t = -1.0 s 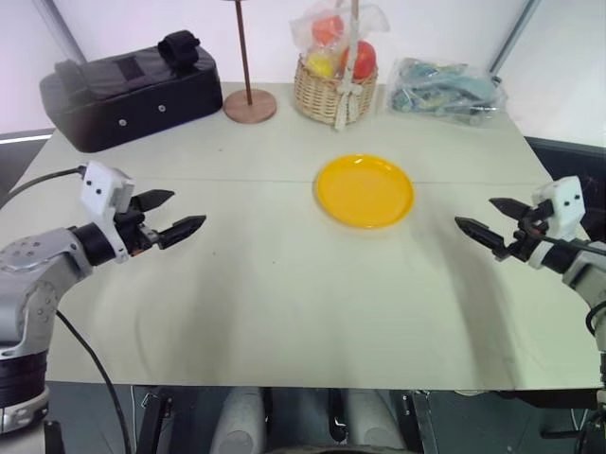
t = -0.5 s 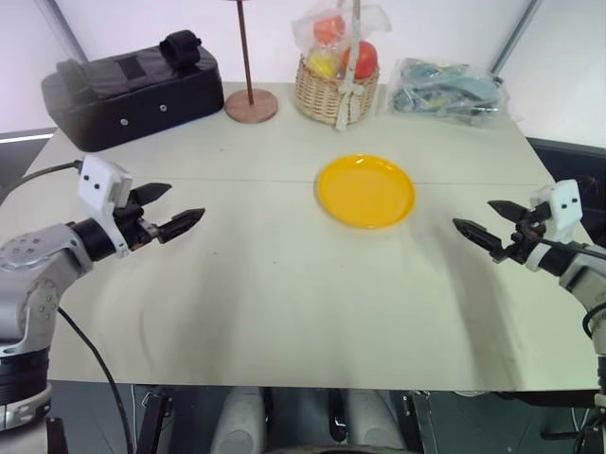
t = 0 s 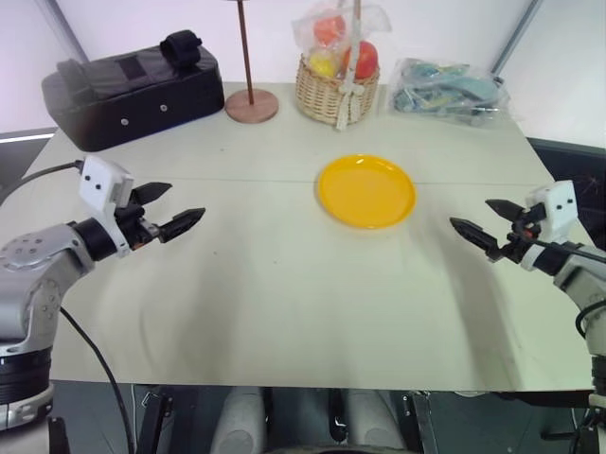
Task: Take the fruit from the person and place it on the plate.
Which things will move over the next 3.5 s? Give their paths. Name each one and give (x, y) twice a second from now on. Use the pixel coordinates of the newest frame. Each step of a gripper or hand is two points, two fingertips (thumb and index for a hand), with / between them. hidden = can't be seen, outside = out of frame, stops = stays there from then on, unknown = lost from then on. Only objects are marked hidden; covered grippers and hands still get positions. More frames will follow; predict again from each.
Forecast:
yellow bell pepper: hidden hidden (397, 128) (398, 128) (401, 126) (407, 131) (409, 138) (374, 165)
left gripper: (205, 209)/(172, 185) (205, 209)/(171, 185) (205, 209)/(171, 185) (214, 196)/(182, 169) (228, 201)/(209, 166) (239, 201)/(223, 165) (241, 208)/(224, 172) (238, 210)/(216, 175)
right gripper: (450, 219)/(485, 201) (450, 217)/(486, 199) (448, 217)/(484, 199) (443, 217)/(479, 201) (416, 191)/(448, 182) (392, 145)/(427, 143) (388, 139)/(422, 138) (356, 169)/(384, 164)
person's hand: outside outside (413, 132)/(362, 115) (414, 133)/(362, 116) (417, 131)/(365, 114) (425, 134)/(369, 119) (430, 141)/(369, 128) (476, 133)/(466, 131)

